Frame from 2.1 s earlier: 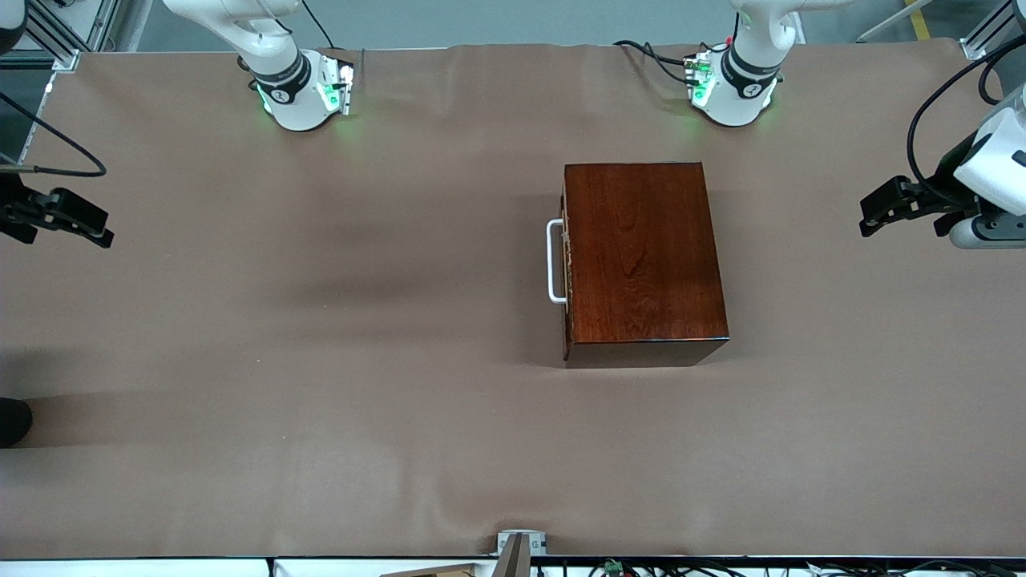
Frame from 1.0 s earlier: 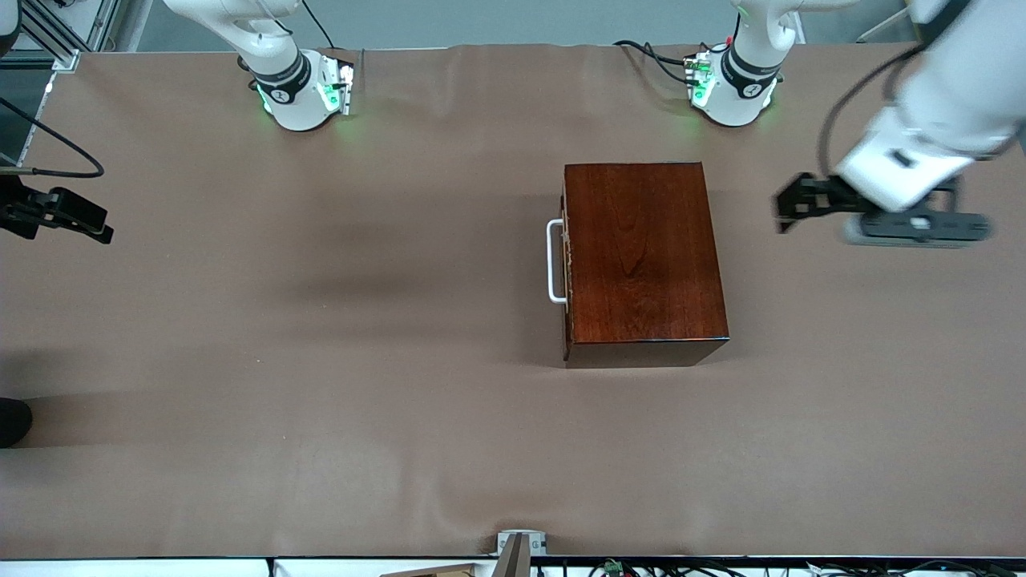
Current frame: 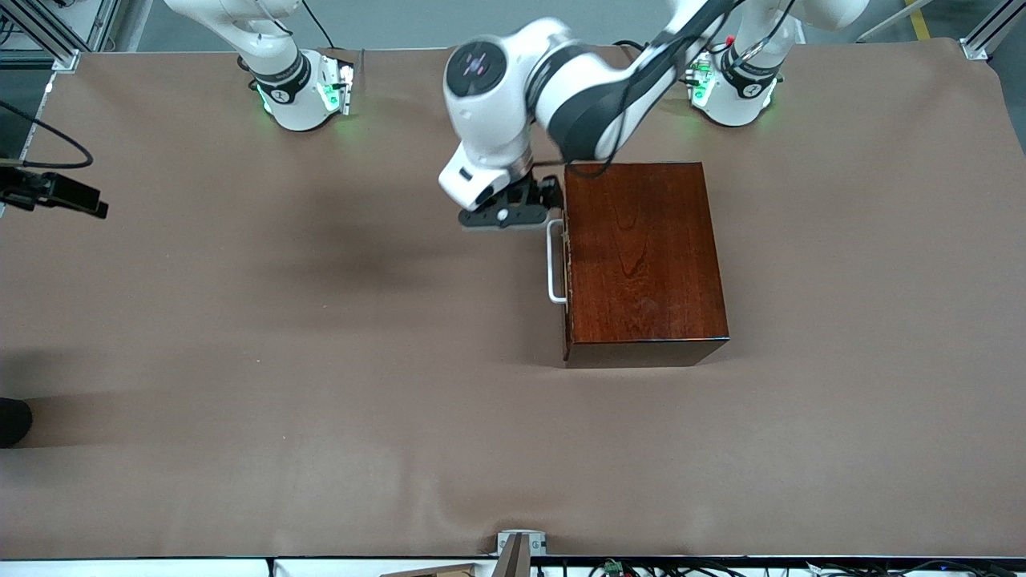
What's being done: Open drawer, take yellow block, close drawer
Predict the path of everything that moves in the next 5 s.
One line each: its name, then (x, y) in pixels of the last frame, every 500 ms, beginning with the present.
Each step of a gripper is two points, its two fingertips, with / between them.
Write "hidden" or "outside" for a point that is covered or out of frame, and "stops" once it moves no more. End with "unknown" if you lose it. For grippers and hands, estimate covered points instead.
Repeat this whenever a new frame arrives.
wooden drawer with white handle: (630, 264) (630, 264) (630, 264) (630, 264) (615, 265) (601, 266) (588, 266) (579, 266) (565, 266) (550, 268) (541, 268)
yellow block: hidden hidden hidden hidden hidden (574, 266) (568, 267) (560, 268) (545, 270) (530, 271) (522, 271)
robot's left gripper: (493, 216)/(544, 214) (501, 250)/(546, 245) (509, 264)/(552, 257) (511, 266)/(554, 259) (505, 270)/(547, 261) (481, 271)/(525, 264) (464, 266)/(508, 263) (456, 265)/(500, 263) (443, 264)/(488, 264) (425, 267)/(470, 269) (414, 264)/(459, 267)
robot's right gripper: (37, 206)/(103, 213) (34, 197)/(100, 205) (10, 215)/(76, 226) (2, 260)/(59, 276) (39, 310)/(90, 325) (52, 332)/(102, 346) (45, 333)/(93, 348) (49, 335)/(97, 349) (57, 334)/(105, 348) (57, 333)/(105, 347) (48, 335)/(96, 350)

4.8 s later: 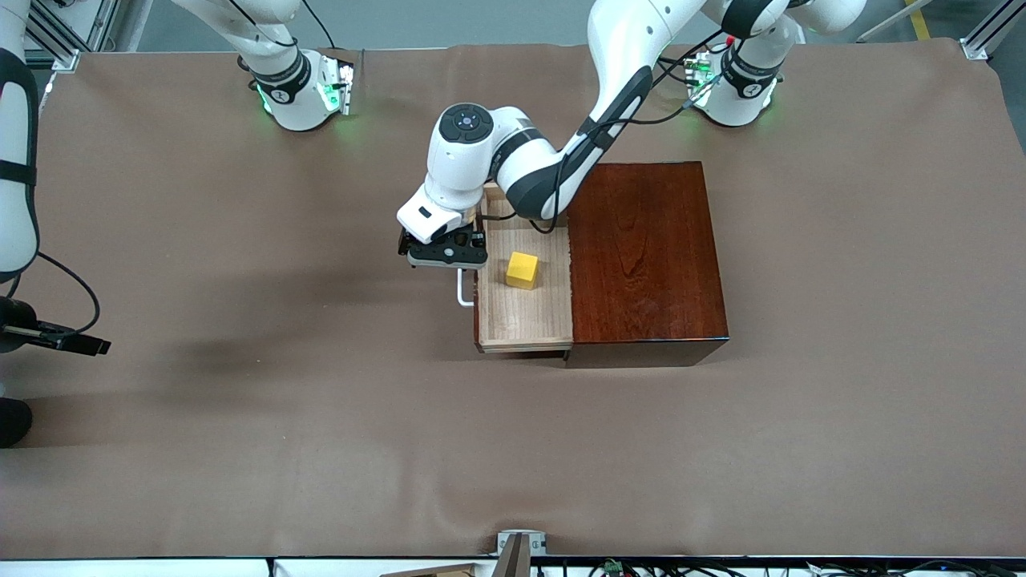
robot's left gripper: (415, 264)/(461, 267) (413, 264)/(459, 267) (410, 264)/(456, 267) (417, 255)/(466, 255) (557, 233)/(618, 218) (745, 228)/(813, 215) (848, 254)/(911, 246) (845, 253)/(909, 247) (841, 263)/(903, 256) stops
robot's right gripper: (56, 333)/(104, 347) (23, 340)/(73, 355) (45, 316)/(92, 330) (65, 309)/(111, 321) (139, 318)/(186, 328) (247, 312)/(291, 335) (325, 301)/(359, 338) (420, 271)/(439, 319) (497, 258)/(497, 307) (516, 254)/(512, 298) (517, 258)/(515, 291)

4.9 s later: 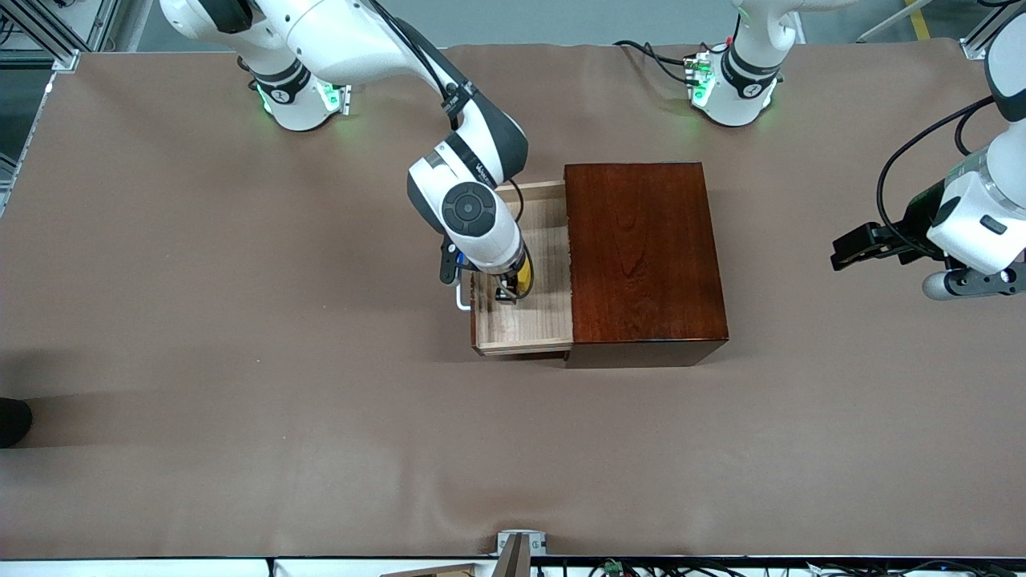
yellow block: (518, 276) (517, 277) (431, 302) (344, 326) (248, 343) (226, 352) (227, 357) stops
robot's left gripper: (837, 265)/(899, 259) (826, 272)/(888, 267) (822, 276)/(884, 271) (808, 274)/(872, 280) (714, 255)/(768, 291) (572, 181)/(593, 234) (461, 198)/(468, 248) (442, 226)/(444, 270) (457, 246)/(457, 287) (463, 254)/(463, 295) (466, 253)/(468, 295)
robot's right gripper: (517, 254)/(514, 292) (519, 266)/(517, 293) (463, 264)/(470, 293) (339, 317)/(353, 343) (236, 338)/(255, 357) (217, 348)/(241, 355) (222, 361)/(248, 362) (219, 359)/(244, 360) (219, 360)/(243, 362) (211, 360)/(249, 364) (196, 366)/(238, 370)

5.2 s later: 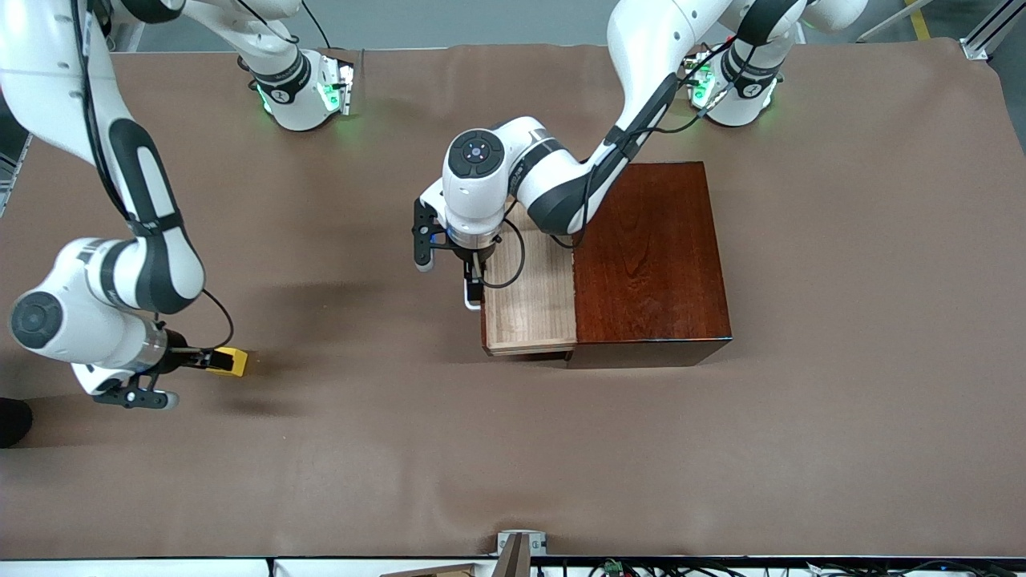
wooden drawer with white handle: (548, 268) (561, 268) (571, 266) (591, 266) (604, 266) (608, 266) (628, 265) stops
robot's left gripper: (471, 252)/(473, 294) (483, 250)/(485, 292) (497, 246)/(492, 287) (514, 245)/(508, 287) (535, 252)/(532, 297) (537, 253)/(535, 298) (564, 256)/(566, 301) (563, 257)/(567, 303) (547, 259)/(570, 303) (654, 252)/(705, 295) (812, 254)/(884, 287)
robot's right gripper: (185, 362)/(228, 366) (161, 345)/(207, 349) (133, 323)/(183, 327) (120, 314)/(171, 317) (83, 275)/(138, 276) (63, 232)/(125, 229) (64, 199)/(132, 190) (63, 187)/(129, 181) (64, 190)/(130, 188) (69, 203)/(134, 201) (72, 209)/(137, 207)

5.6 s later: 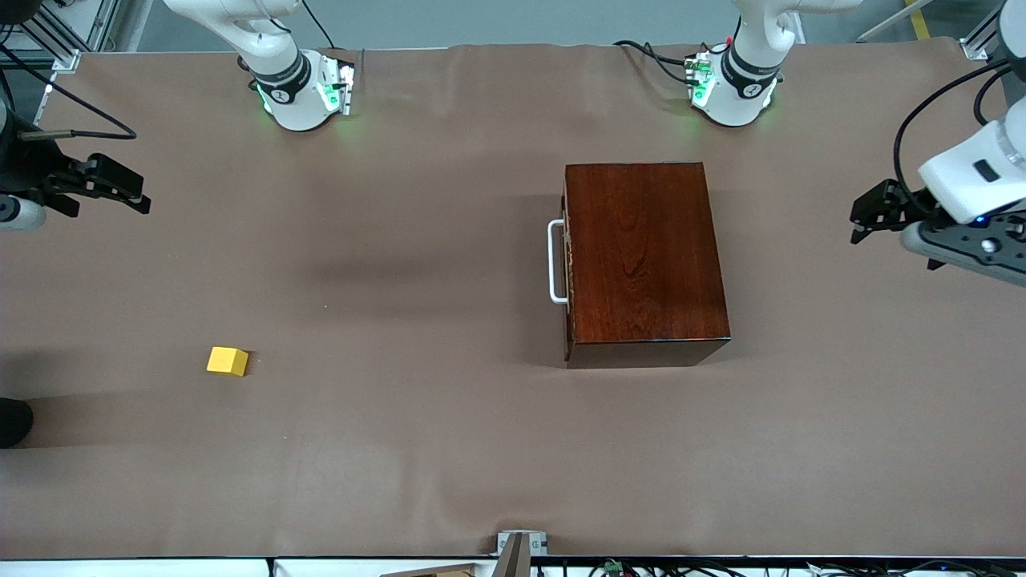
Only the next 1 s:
robot's left gripper: (857, 240)/(929, 263) (858, 234)/(928, 237) (853, 233)/(923, 236)

